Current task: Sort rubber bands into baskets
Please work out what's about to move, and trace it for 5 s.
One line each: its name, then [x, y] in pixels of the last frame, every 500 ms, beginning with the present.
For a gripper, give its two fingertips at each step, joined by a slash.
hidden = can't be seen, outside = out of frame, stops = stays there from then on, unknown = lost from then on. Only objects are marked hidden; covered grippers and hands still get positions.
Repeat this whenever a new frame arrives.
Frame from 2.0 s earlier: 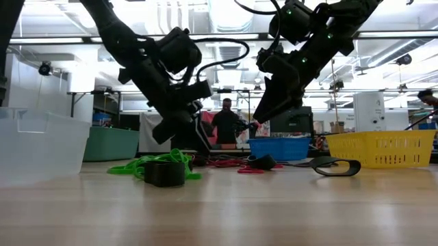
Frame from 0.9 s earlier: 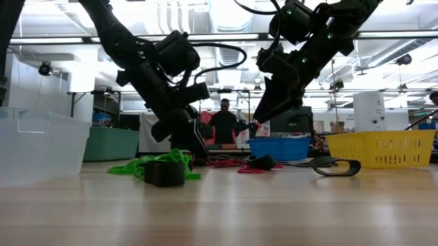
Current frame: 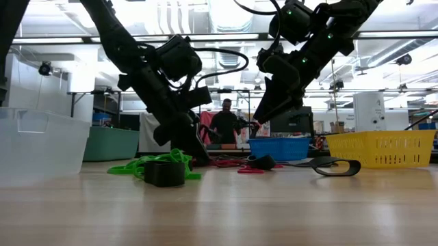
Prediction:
red rubber band: [199, 161] [198, 154] [194, 105] [194, 146] [207, 163] stops
thin black rubber band: [204, 163] [207, 156] [205, 103] [197, 151] [194, 163] [192, 159] [190, 155] [193, 98] [203, 128] [209, 167] [209, 167]
robot's left gripper: [207, 159]/[207, 160] [211, 145]/[211, 145] [210, 92]/[210, 92] [196, 117]/[197, 118] [184, 142]/[182, 143] [180, 168]/[177, 171] [183, 154]/[183, 154] [194, 83]/[194, 83] [173, 22]/[173, 22] [162, 38]/[162, 38] [189, 113]/[189, 112]
robot's right gripper: [256, 118]/[259, 121] [256, 119]/[260, 122] [258, 122]/[262, 124] [260, 124]/[264, 126] [261, 124]/[264, 127] [259, 123]/[263, 126] [259, 123]/[262, 126] [260, 125]/[264, 127] [261, 126]/[265, 128] [258, 123]/[261, 126] [259, 124]/[262, 126]

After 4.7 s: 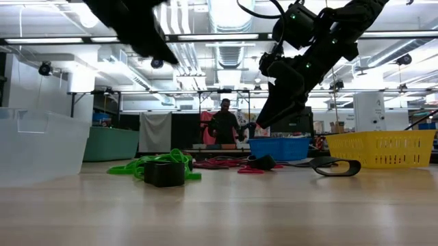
thin black rubber band: [209, 167] [209, 167] [209, 167] [209, 167] [197, 145] [177, 109] hidden hidden hidden hidden hidden
robot's left gripper: [178, 69]/[178, 69] [183, 135]/[187, 133] [189, 153]/[201, 155] [179, 164]/[189, 168] [185, 157]/[185, 157] [183, 110]/[183, 110] [105, 18]/[105, 18] [13, 49]/[13, 49] [35, 84]/[30, 84] [124, 70]/[120, 70] [132, 48]/[129, 47]
robot's right gripper: [258, 123]/[261, 126] [263, 126]/[265, 129] [269, 131]/[271, 134] [269, 131]/[271, 133] [269, 131]/[271, 133] [270, 132]/[272, 134] [270, 132]/[272, 134] [269, 132]/[271, 134] [268, 131]/[271, 134] [247, 109]/[251, 116] [227, 57]/[229, 66]

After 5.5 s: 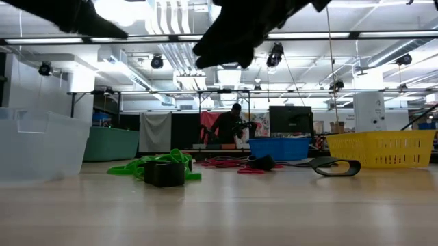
robot's right gripper: [194, 57]/[196, 67] [160, 108]/[166, 114] [160, 135]/[169, 136] [155, 152]/[163, 152] [161, 155]/[167, 154] [205, 144]/[207, 144] [171, 138]/[178, 138] [174, 149]/[178, 147] [179, 161]/[181, 159] [193, 157]/[195, 156] [200, 153]/[205, 152]

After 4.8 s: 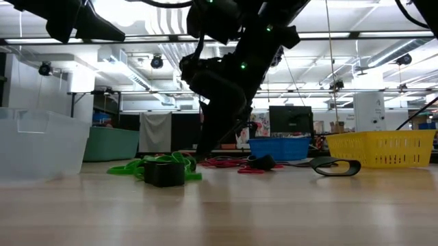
green rubber band: [187, 163] [186, 160] [185, 158] [192, 152] [232, 131] [267, 118] [276, 128] hidden hidden hidden hidden
clear plastic bin: [41, 146] [41, 146] [41, 146] [41, 146] [41, 146] [41, 146] [41, 146] [41, 146] [41, 146] [41, 143] [39, 128]
robot's left gripper: [124, 35]/[124, 37] [123, 35]/[124, 37] [123, 35]/[124, 37] [123, 36]/[124, 38] [123, 36]/[124, 38] [124, 36]/[124, 38] [124, 36]/[124, 38] [126, 39]/[125, 37] [158, 74]/[158, 73] [145, 140]/[142, 142] [143, 158]/[139, 161]
robot's right gripper: [201, 153]/[204, 152] [190, 159]/[198, 159] [190, 166]/[192, 165] [191, 148]/[191, 148] [227, 101]/[227, 101] [269, 112]/[269, 112] [270, 118]/[276, 118] [245, 90]/[250, 91] [251, 80]/[254, 84] [254, 87]/[256, 91] [254, 88]/[256, 91]

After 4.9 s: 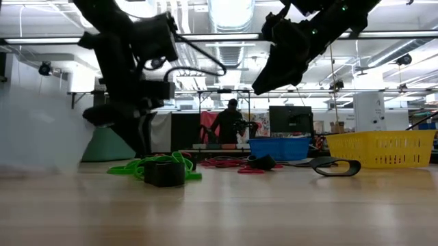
clear plastic bin: [40, 133] [38, 121] [40, 132] [42, 146] stops
robot's left gripper: [146, 154]/[142, 157] [142, 159]/[139, 162] [143, 153]/[140, 156] [142, 141]/[138, 143] [116, 115]/[111, 113] [8, 74]/outside outside outside [116, 88]/[111, 88] [140, 143]/[136, 144] [145, 156]/[140, 157]

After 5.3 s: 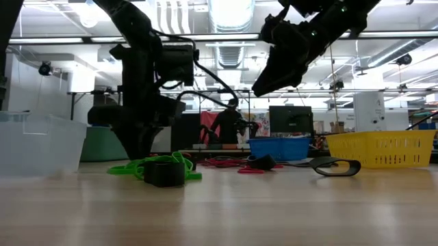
dark rubber band: [146, 162] [150, 148] [174, 84] [129, 111] [111, 127] hidden hidden hidden hidden hidden hidden
thin red rubber band: [181, 159] [181, 159] hidden hidden hidden hidden hidden hidden hidden [172, 161] [199, 116]
robot's left gripper: [141, 165]/[136, 166] [147, 143]/[147, 143] [169, 81]/[169, 81] [111, 112]/[111, 112] [106, 115]/[108, 118] [129, 104]/[132, 105] [169, 99]/[165, 101] [168, 150]/[163, 156] [170, 165]/[166, 170] [170, 165]/[170, 165] [208, 100]/[208, 100]
robot's right gripper: [254, 90]/[256, 93] [254, 90]/[256, 93] [253, 89]/[255, 93] [253, 88]/[255, 92] [253, 88]/[255, 92] [254, 90]/[256, 94] [249, 99]/[251, 103] [250, 97]/[251, 101] [250, 97]/[251, 101] [249, 96]/[251, 100] [240, 83]/[240, 87]

